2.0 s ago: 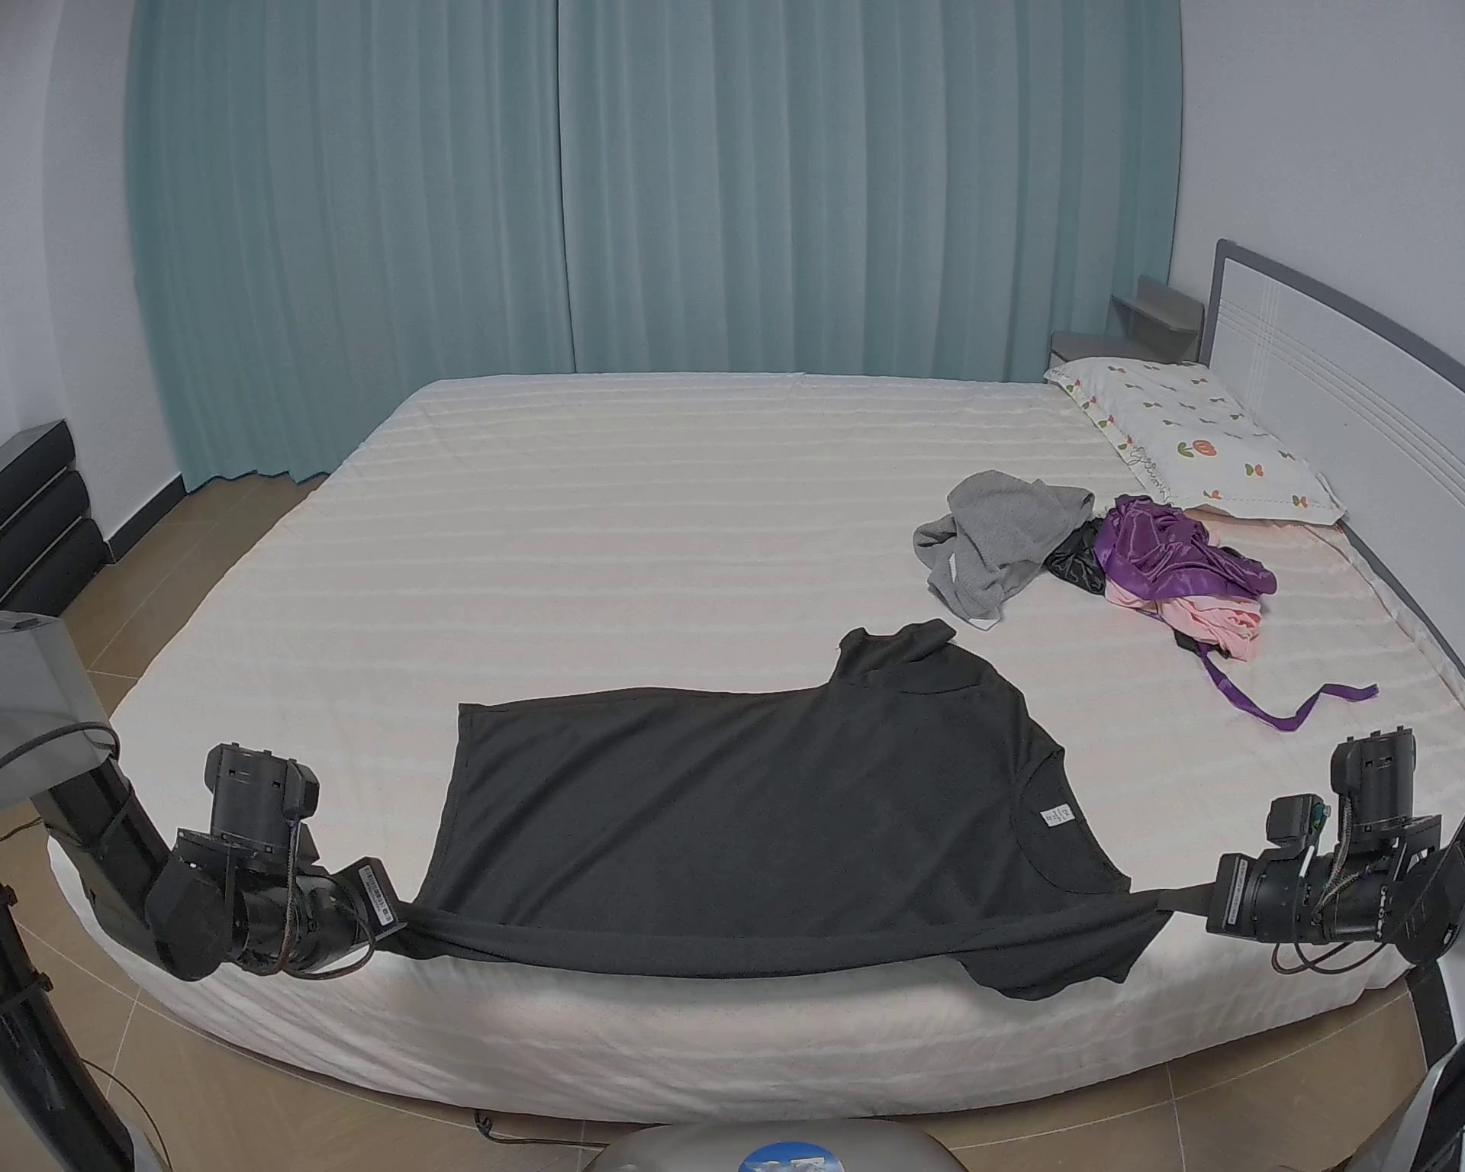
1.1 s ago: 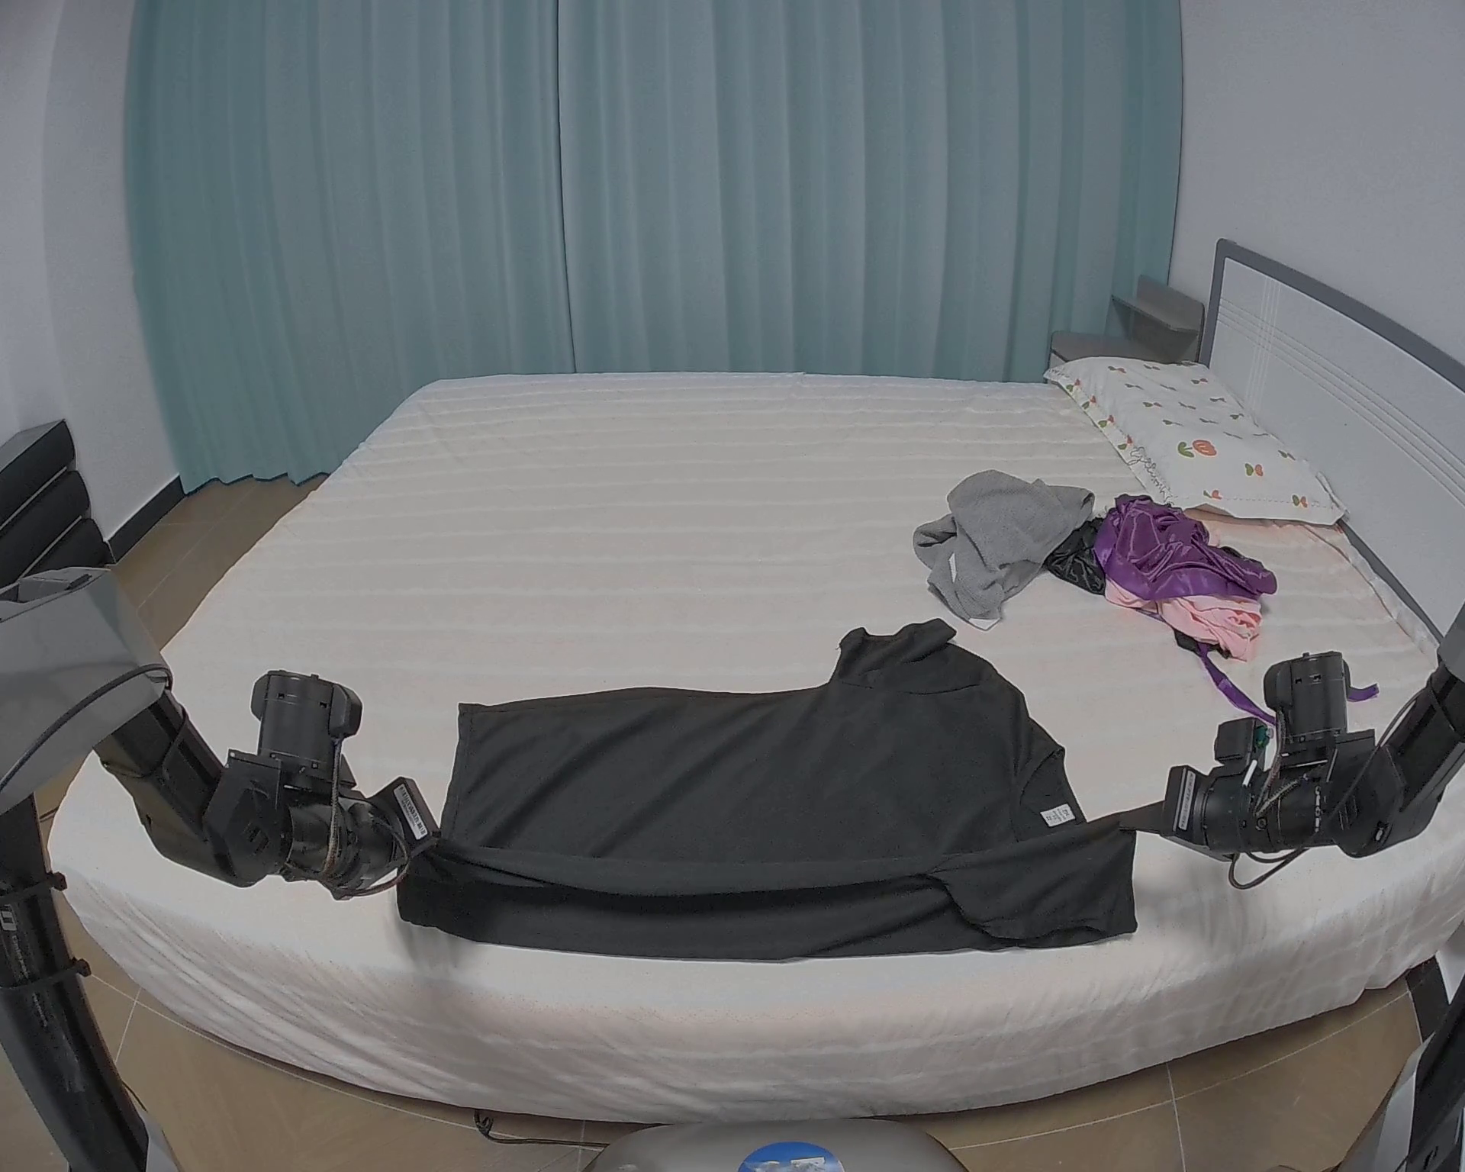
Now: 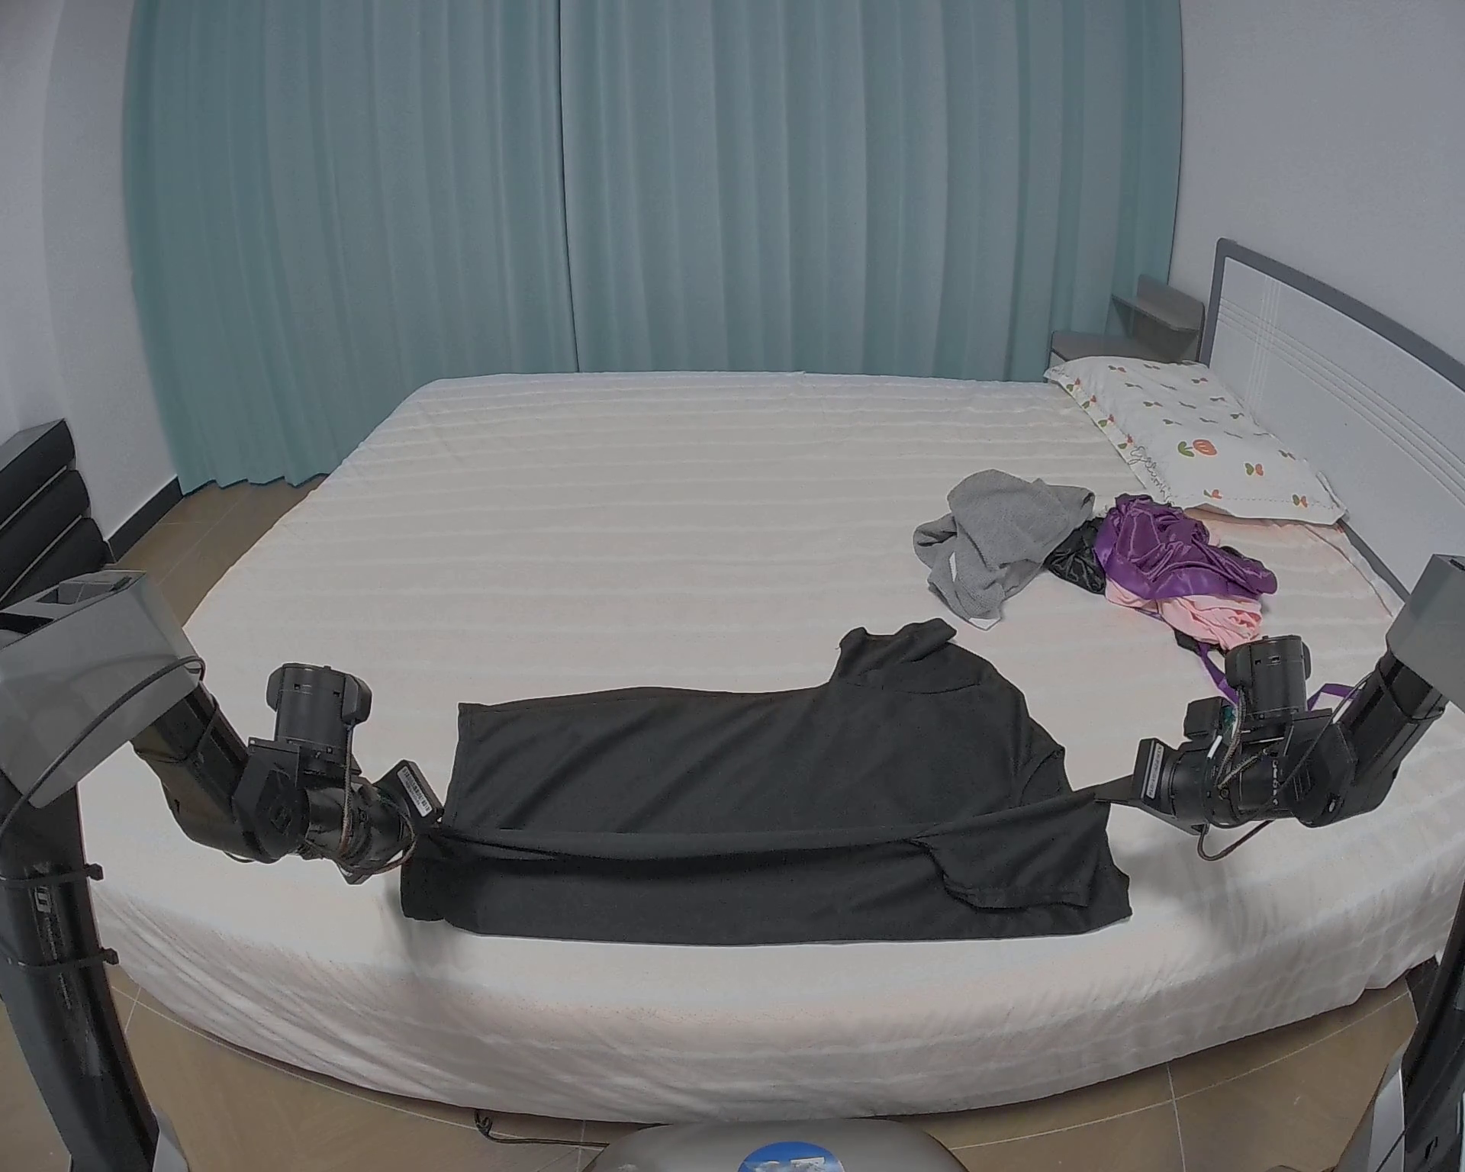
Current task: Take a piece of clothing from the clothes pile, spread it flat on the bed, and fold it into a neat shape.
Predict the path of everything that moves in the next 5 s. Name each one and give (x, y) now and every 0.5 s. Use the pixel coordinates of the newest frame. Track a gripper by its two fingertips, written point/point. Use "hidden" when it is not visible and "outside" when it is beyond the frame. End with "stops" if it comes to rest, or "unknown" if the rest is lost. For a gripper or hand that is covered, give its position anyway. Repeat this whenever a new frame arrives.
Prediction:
black t-shirt: (781, 806) (781, 806) (781, 806) (782, 830) (784, 843) stops
robot's left gripper: (428, 831)/(432, 827) (449, 823)/(454, 819) (416, 847)/(482, 785) (401, 840)/(459, 767) (405, 875)/(471, 810) (411, 892)/(489, 834) (442, 901)/(531, 848) (477, 921)/(569, 876) (473, 870)/(558, 820) (460, 801)/(525, 733) (440, 853)/(509, 793)
robot's right gripper: (1101, 795)/(1105, 796) (1080, 793)/(1083, 795) (1047, 777)/(1109, 816) (1044, 778)/(1099, 832) (1047, 807)/(1101, 860) (1043, 818)/(1098, 870) (1036, 829)/(1093, 877) (1018, 845)/(1079, 890) stops

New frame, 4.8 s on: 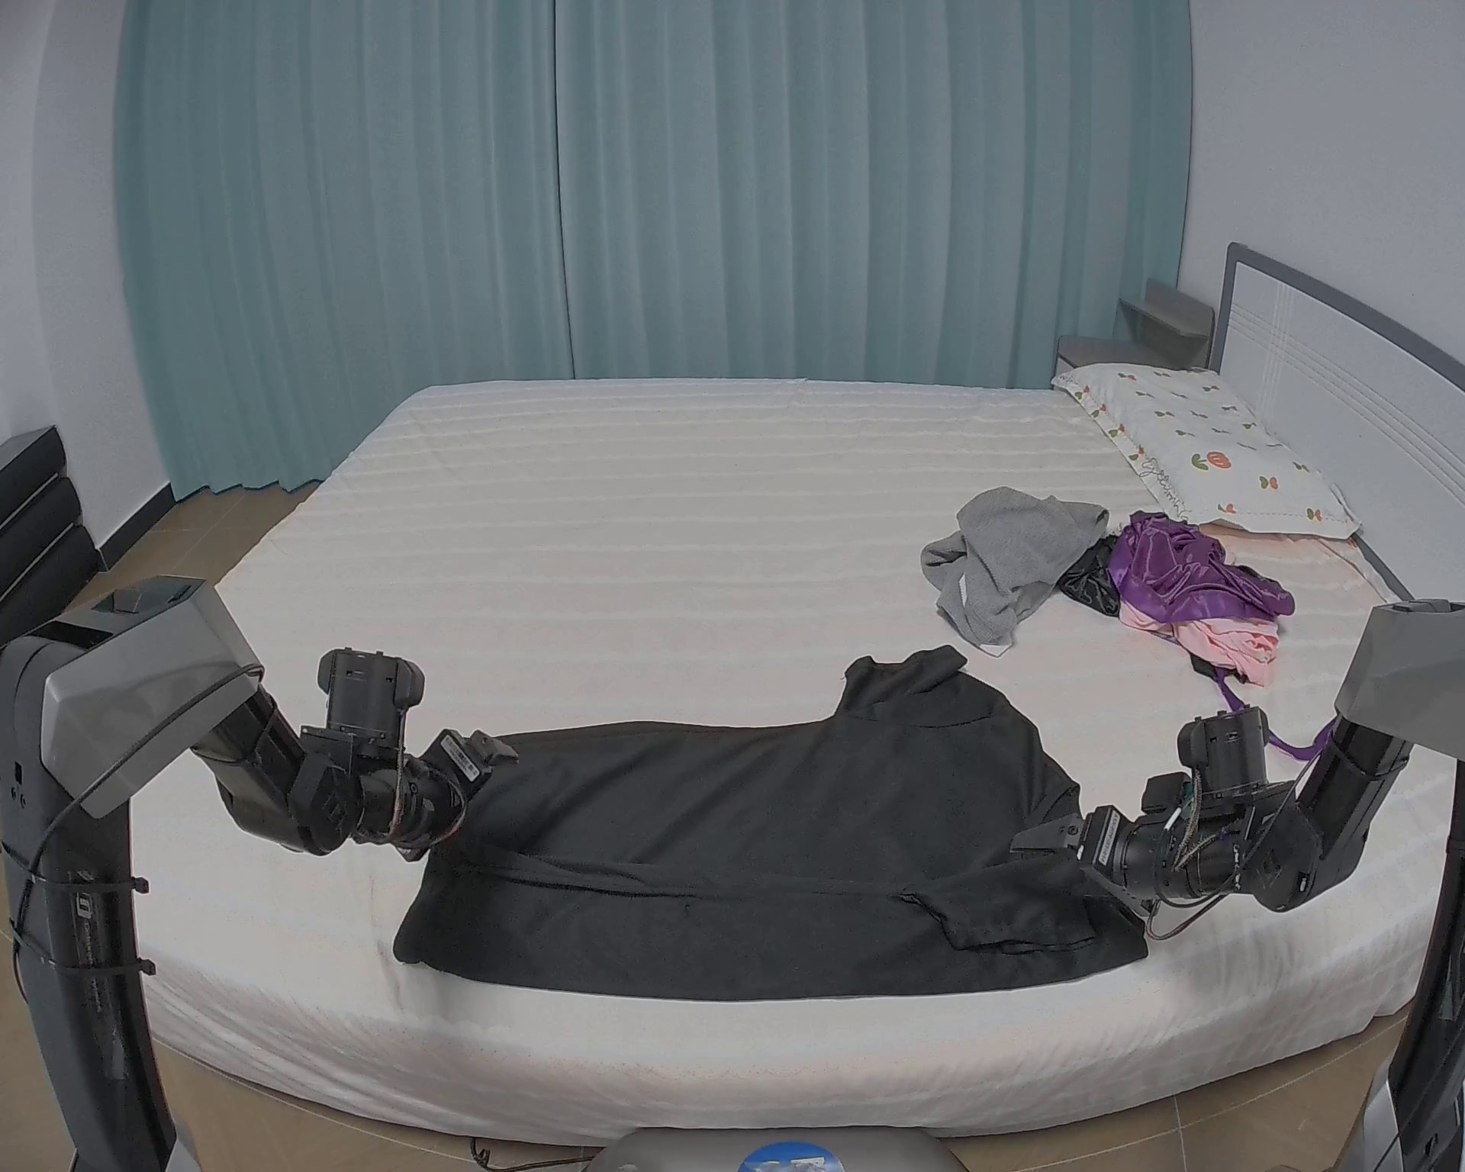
robot's left gripper: (451, 830)/(513, 761) (430, 859)/(503, 800) (422, 874)/(499, 818) (451, 850)/(462, 843) (448, 843)/(452, 840) (446, 842)/(450, 839) (440, 848)/(444, 845) (417, 850)/(422, 846) (393, 869)/(398, 866) (370, 908)/(375, 905) (371, 930)/(376, 927)
robot's right gripper: (1016, 846)/(1076, 890) (1015, 854)/(1076, 898) (1015, 857)/(1077, 900) (1016, 850)/(1079, 886) (1032, 834)/(1094, 860) (1020, 851)/(1080, 870) (1068, 867)/(1071, 868) (1105, 856)/(1108, 858) (1134, 853)/(1137, 855) (1152, 872)/(1155, 873) (1161, 887)/(1163, 889)

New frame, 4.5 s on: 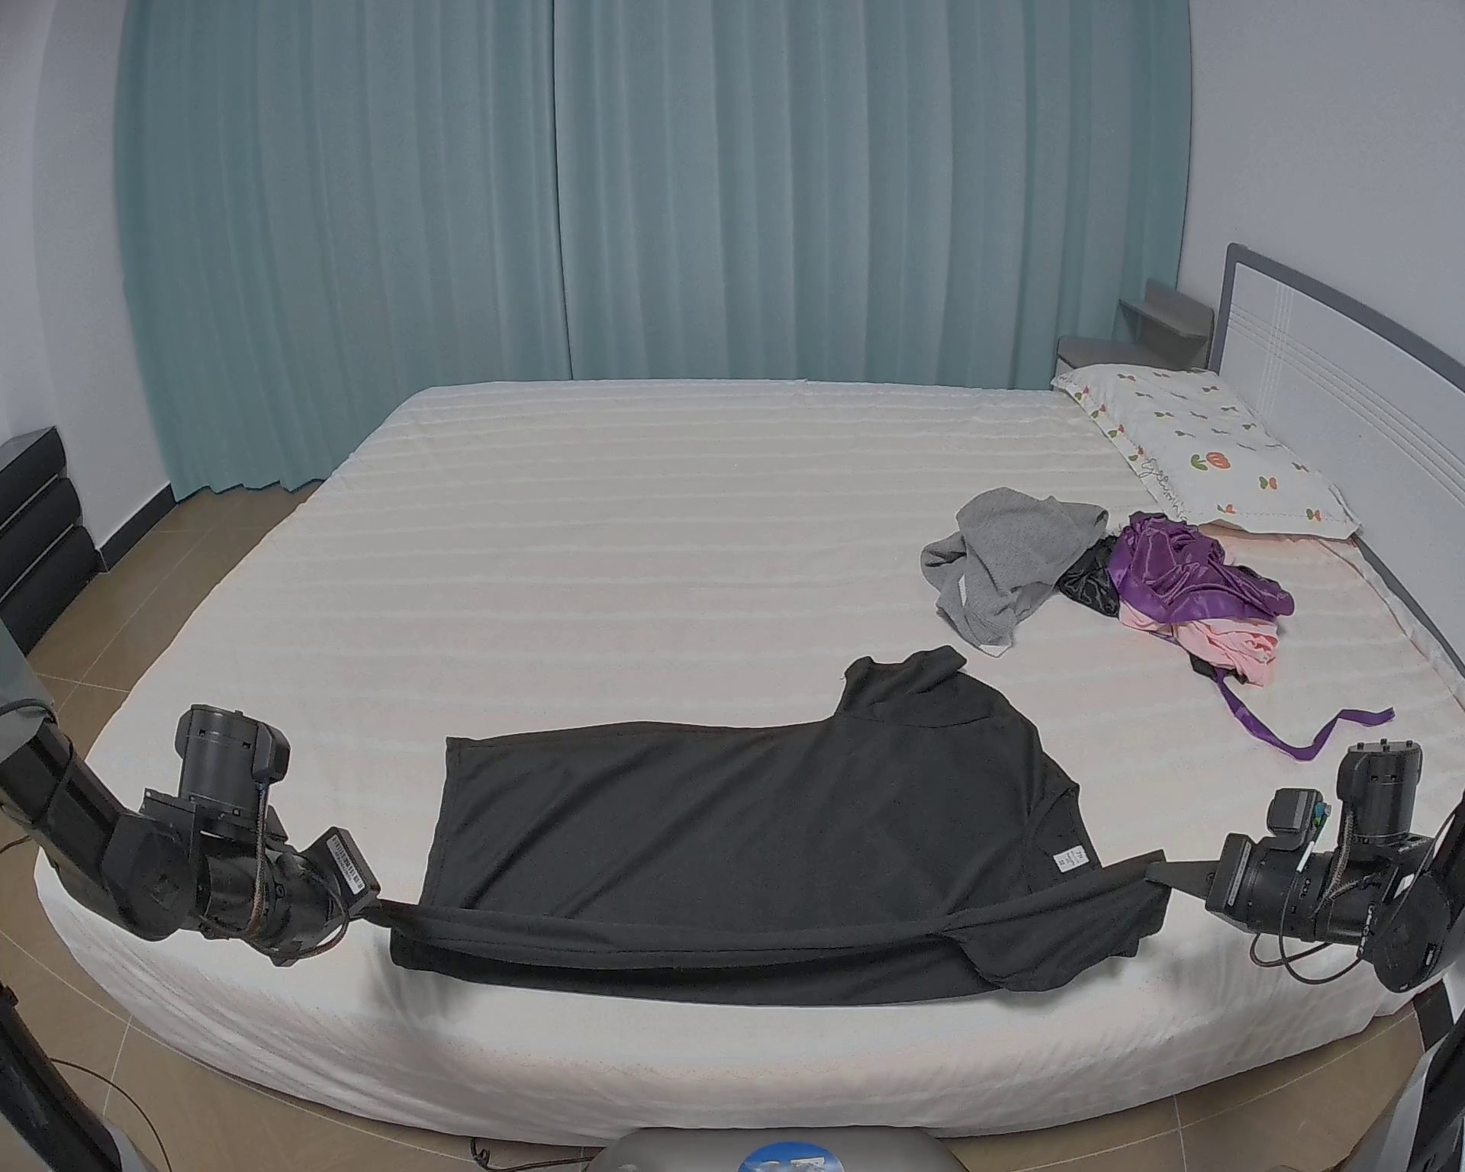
robot's left gripper: (370, 908)/(375, 905) (371, 930)/(376, 927) (392, 864)/(397, 860) (408, 837)/(412, 833) (428, 846)/(432, 843) (427, 861)/(441, 849) (399, 841)/(465, 778) (431, 766)/(496, 710) (436, 756)/(499, 707) (463, 731)/(471, 723) (456, 705)/(459, 701)
robot's right gripper: (1152, 872)/(1155, 873) (1161, 887)/(1163, 889) (1145, 835)/(1148, 837) (1118, 817)/(1121, 819) (1087, 808)/(1090, 810) (1073, 817)/(1079, 821) (1050, 784)/(1100, 829) (1040, 789)/(1089, 838) (1040, 799)/(1088, 847) (1036, 795)/(1086, 843) (1015, 719)/(1073, 759)

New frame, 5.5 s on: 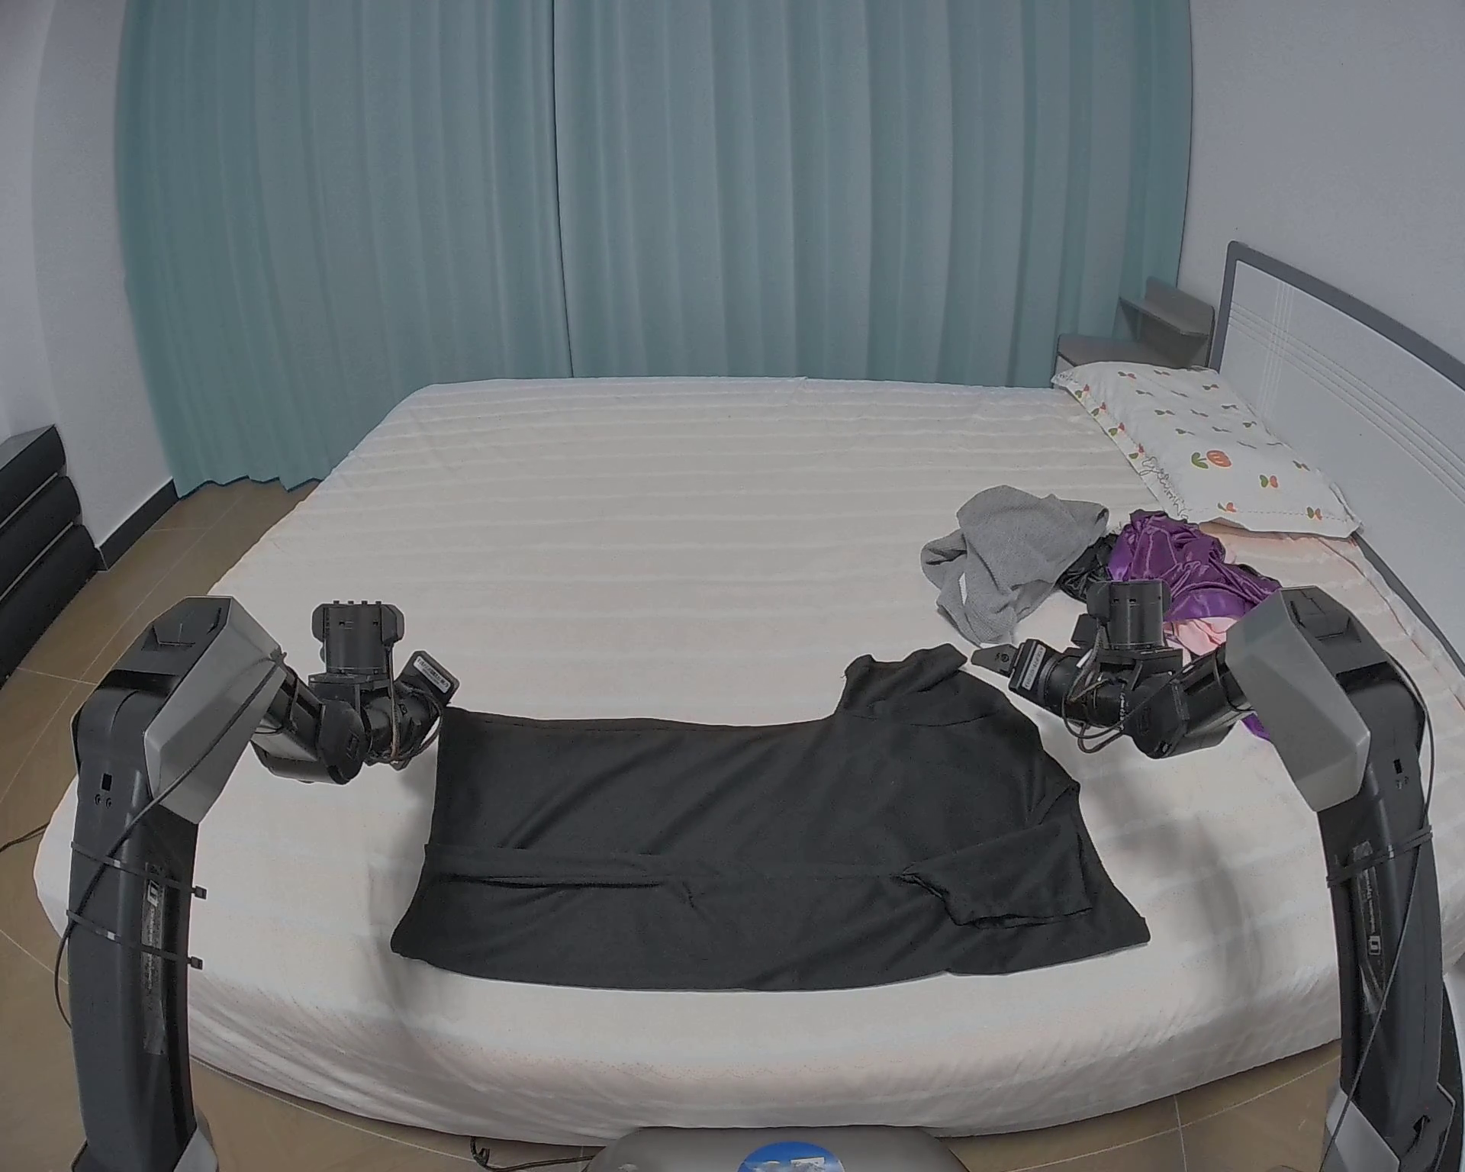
robot's left gripper: (441, 705)/(443, 701) (436, 708)/(439, 704) (436, 710)/(439, 706) (435, 708)/(438, 704) (431, 703)/(433, 699) (418, 686)/(420, 682) (418, 685)/(420, 682) (419, 689)/(422, 685) (418, 687)/(421, 683) (408, 672)/(411, 668) (407, 690)/(410, 686)
robot's right gripper: (976, 661)/(1039, 696) (956, 681)/(1019, 712) (960, 672)/(1017, 701) (994, 685)/(998, 687) (1008, 673)/(1011, 675) (1029, 647)/(1032, 650) (972, 647)/(1032, 681) (975, 673)/(992, 682) (1000, 664)/(1004, 666) (1023, 641)/(1026, 643) (1029, 673)/(1032, 676)

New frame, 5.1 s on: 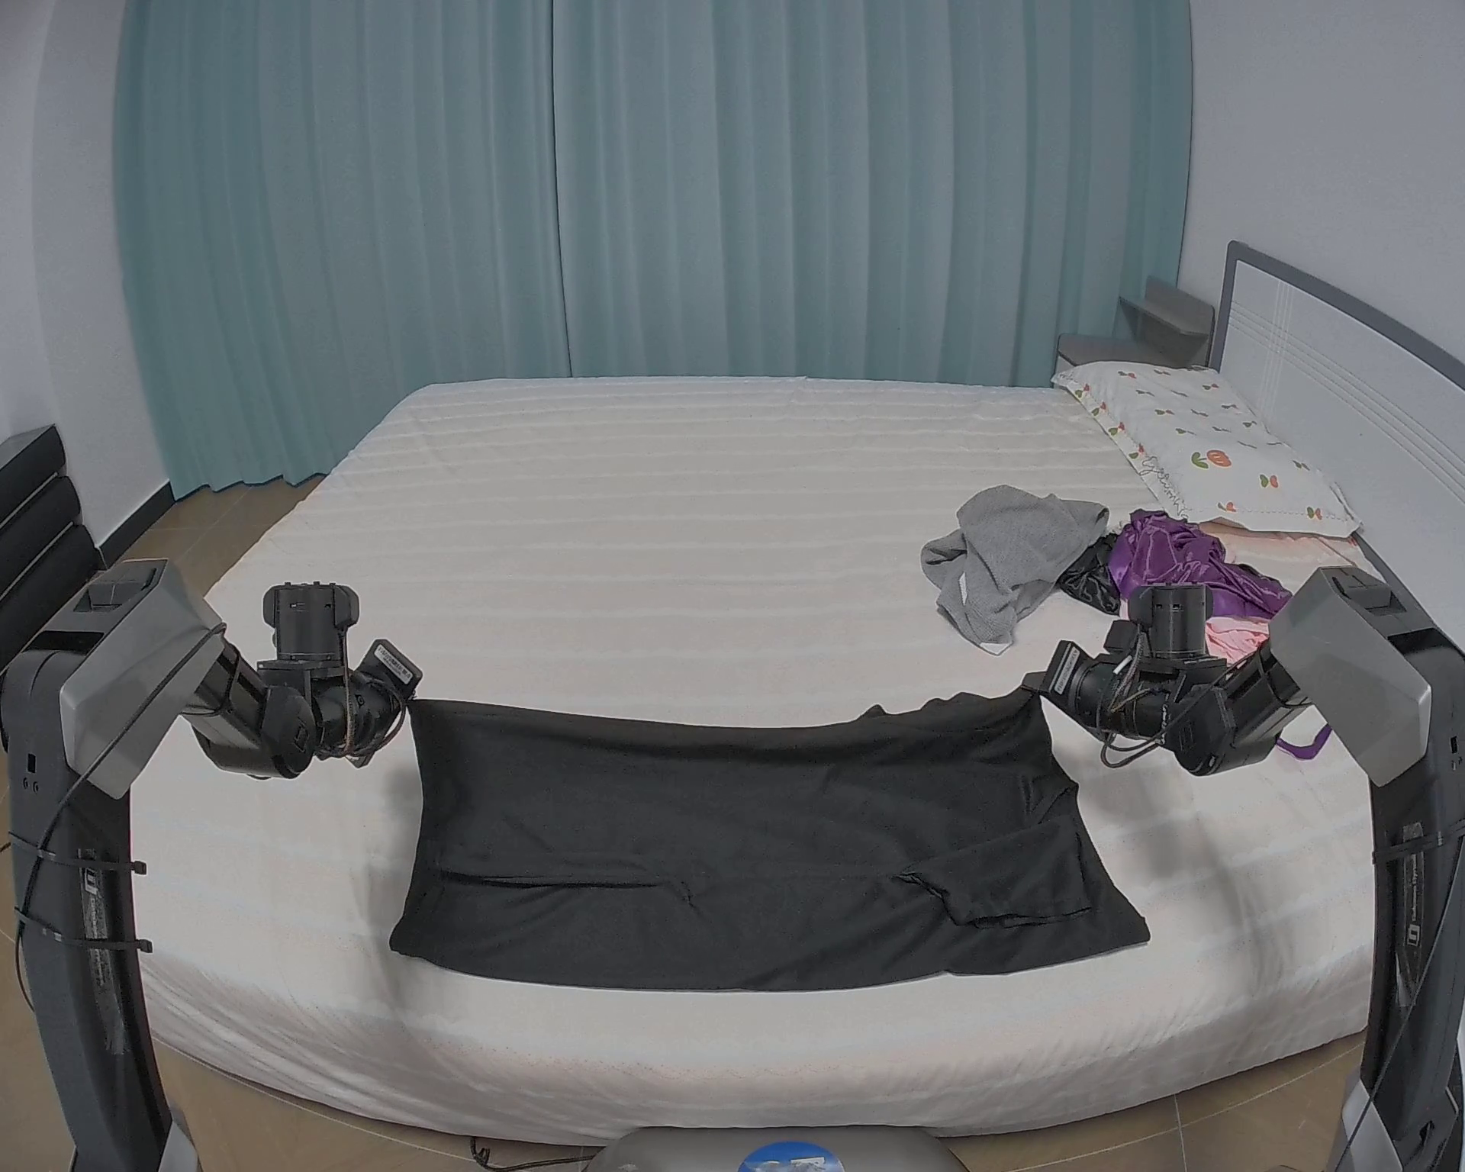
black t-shirt: (762, 847) (765, 858) (774, 879) stops
robot's left gripper: (407, 699)/(409, 695) (401, 733)/(404, 729) (399, 787)/(403, 784) (411, 837)/(415, 833) (386, 847)/(451, 784) (396, 827)/(455, 755) (396, 839)/(455, 767) (397, 840)/(456, 769) (402, 818)/(463, 753) (431, 809)/(442, 801) (424, 783)/(427, 780)
robot's right gripper: (1028, 684)/(1031, 686) (1051, 711)/(1054, 714) (1066, 763)/(1069, 765) (1063, 811)/(1069, 814) (1033, 755)/(1092, 786) (983, 780)/(1047, 800) (1030, 823)/(1034, 824) (1037, 829)/(1059, 835) (1032, 770)/(1092, 808) (1045, 755)/(1099, 804) (1043, 762)/(1099, 809)

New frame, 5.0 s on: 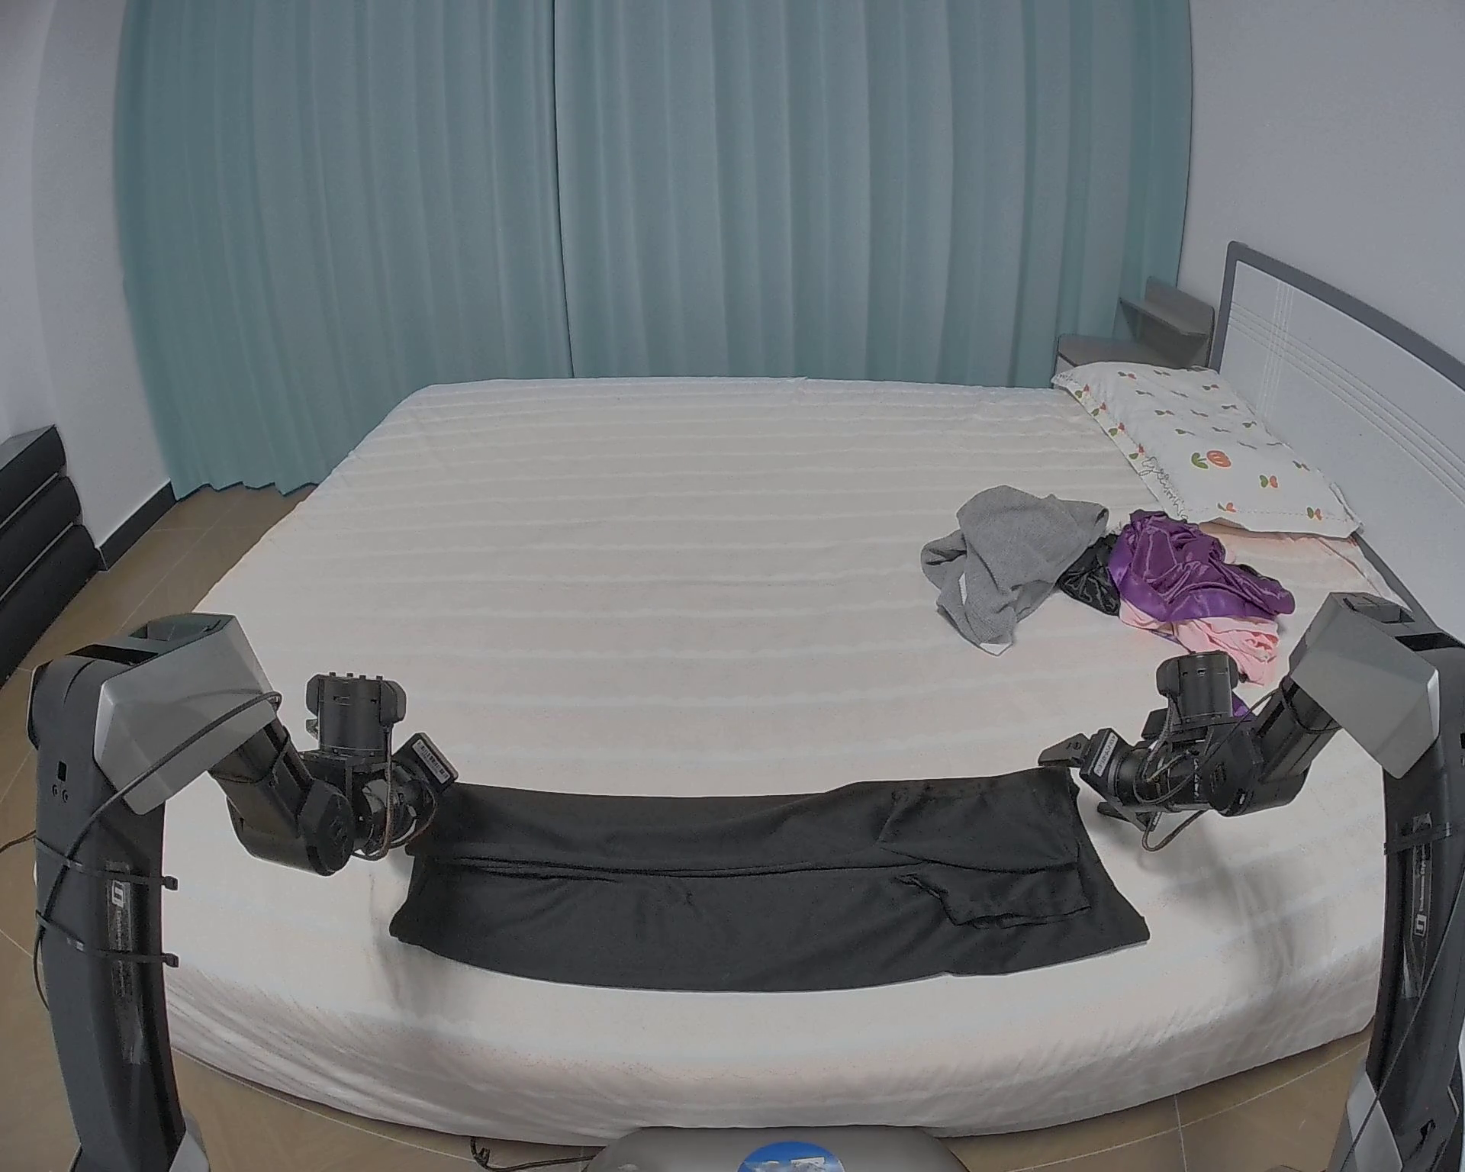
black t-shirt: (774, 879) (774, 879) (774, 878) (774, 876) (774, 873) (773, 863) (770, 839) (767, 815) (760, 815) (765, 817) (765, 826)
robot's left gripper: (424, 783)/(427, 780) (424, 791)/(428, 787) (425, 794)/(429, 791) (422, 801)/(434, 790) (379, 827)/(438, 762) (386, 894)/(447, 823) (403, 883)/(472, 819) (435, 862)/(439, 858) (416, 872)/(420, 869) (412, 885)/(416, 881) (410, 914)/(414, 911)
robot's right gripper: (1043, 762)/(1099, 809) (1033, 756)/(1089, 803) (1062, 769)/(1065, 771) (1057, 754)/(1076, 772) (1054, 743)/(1104, 800) (1089, 798)/(1138, 858) (1083, 818)/(1130, 880) (1069, 855)/(1125, 912) (1049, 833)/(1103, 885) (1096, 864)/(1099, 868) (1109, 887)/(1113, 890)

